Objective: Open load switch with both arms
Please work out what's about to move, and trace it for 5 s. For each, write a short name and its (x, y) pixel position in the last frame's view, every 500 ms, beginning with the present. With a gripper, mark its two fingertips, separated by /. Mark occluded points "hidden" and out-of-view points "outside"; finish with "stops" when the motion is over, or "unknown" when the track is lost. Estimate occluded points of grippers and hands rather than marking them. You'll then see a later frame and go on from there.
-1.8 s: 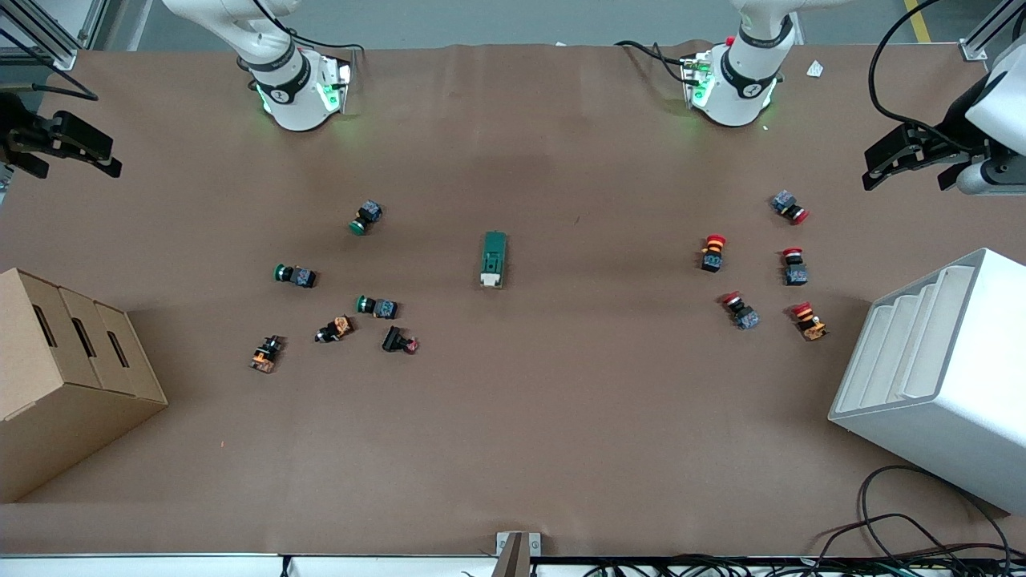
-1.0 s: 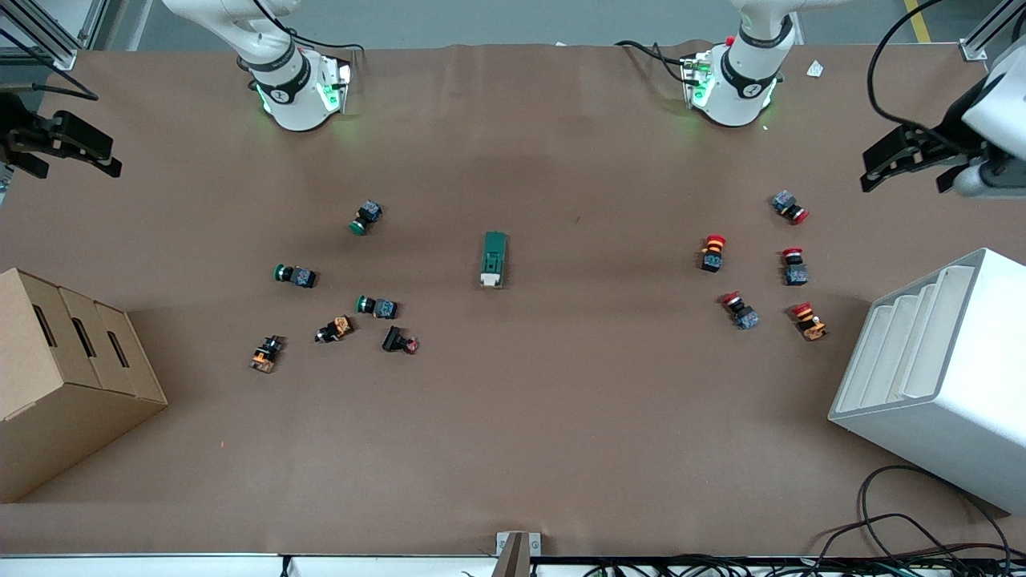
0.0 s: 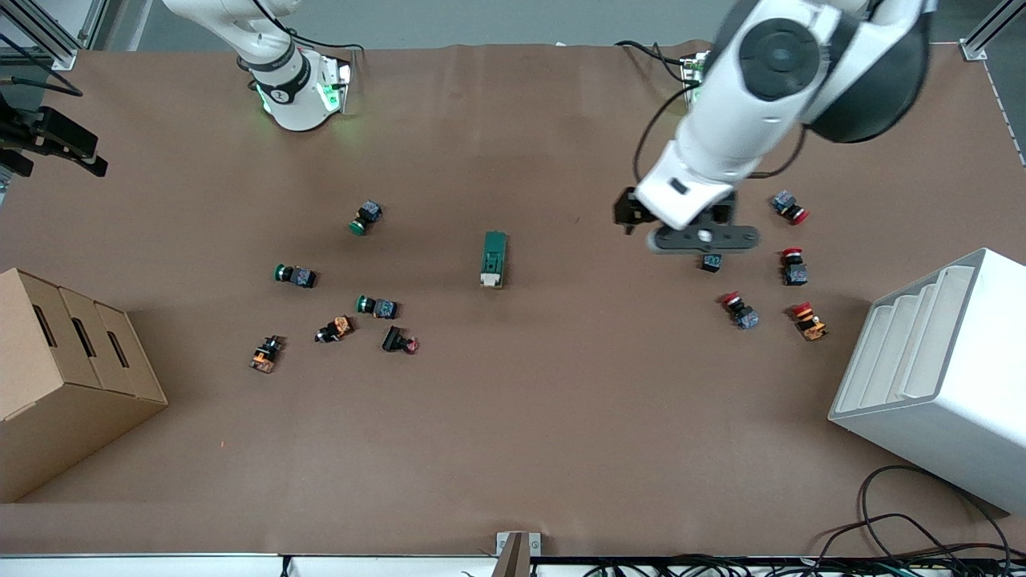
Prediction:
robot's left gripper: (629, 229)/(687, 228) (530, 221)/(581, 214) (481, 215)/(523, 201) (464, 207)/(502, 194) (462, 206)/(498, 196) (469, 210)/(507, 206) (473, 229)/(512, 229) (477, 236)/(515, 238) stops
robot's right gripper: (33, 171)/(103, 170) (62, 207)/(127, 207) (143, 224)/(195, 243) (284, 237)/(322, 275) (372, 254)/(395, 298) (451, 262)/(463, 304) (471, 255)/(481, 297) (474, 252)/(483, 292) (484, 245)/(492, 284) (484, 228)/(492, 269) (479, 214)/(489, 254)

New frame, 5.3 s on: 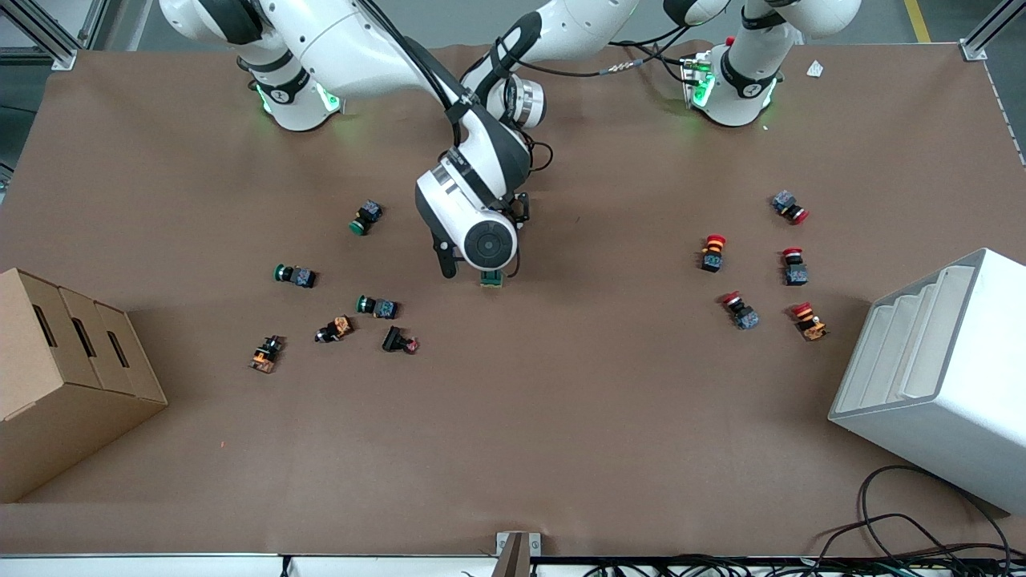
robot's left gripper: (476, 239)/(514, 240) (476, 239)/(514, 240) (476, 239)/(514, 240) (476, 239)/(514, 240) (476, 239)/(514, 240) (476, 239)/(514, 240) (469, 229)/(508, 225) (457, 217)/(502, 207) (523, 278)/(573, 259) (591, 300)/(645, 279) (668, 327)/(726, 308)
robot's right gripper: (480, 206)/(491, 246) (482, 200)/(493, 240) (482, 199)/(493, 239) (478, 206)/(490, 245) (382, 264)/(412, 300) (233, 301)/(285, 315) (113, 303)/(174, 303) (58, 278)/(123, 282) (54, 277)/(120, 280) (65, 253)/(129, 254) (67, 222)/(132, 221)

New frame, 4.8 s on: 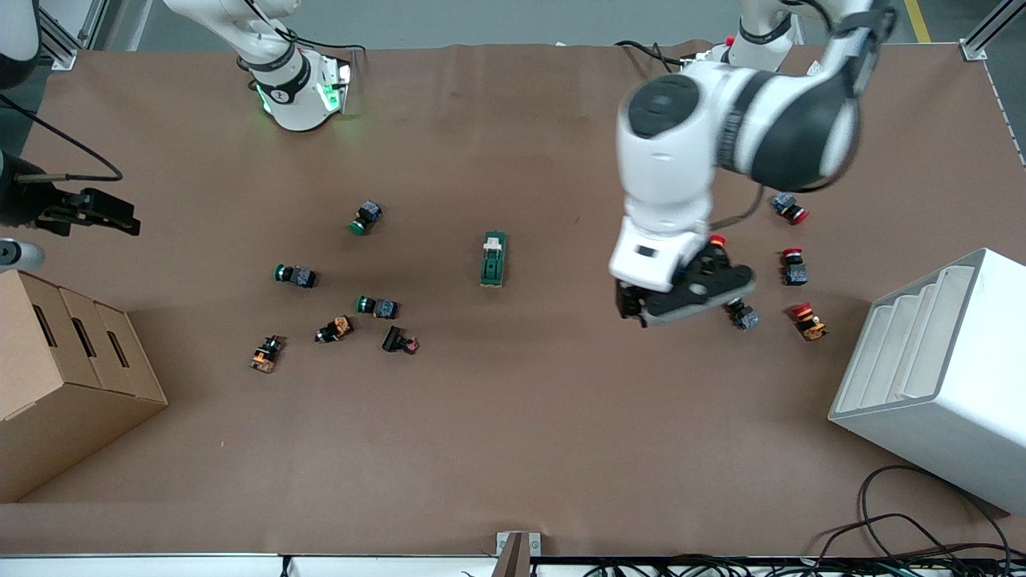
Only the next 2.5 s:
robot's left gripper: (645, 322)/(703, 303) (722, 316)/(783, 303) (815, 259)/(884, 254) (868, 221)/(941, 223) (867, 191)/(940, 193) (856, 166)/(928, 170)
robot's right gripper: (71, 229)/(136, 229) (56, 196)/(123, 195) (44, 169)/(113, 168) (55, 167)/(122, 166) stops

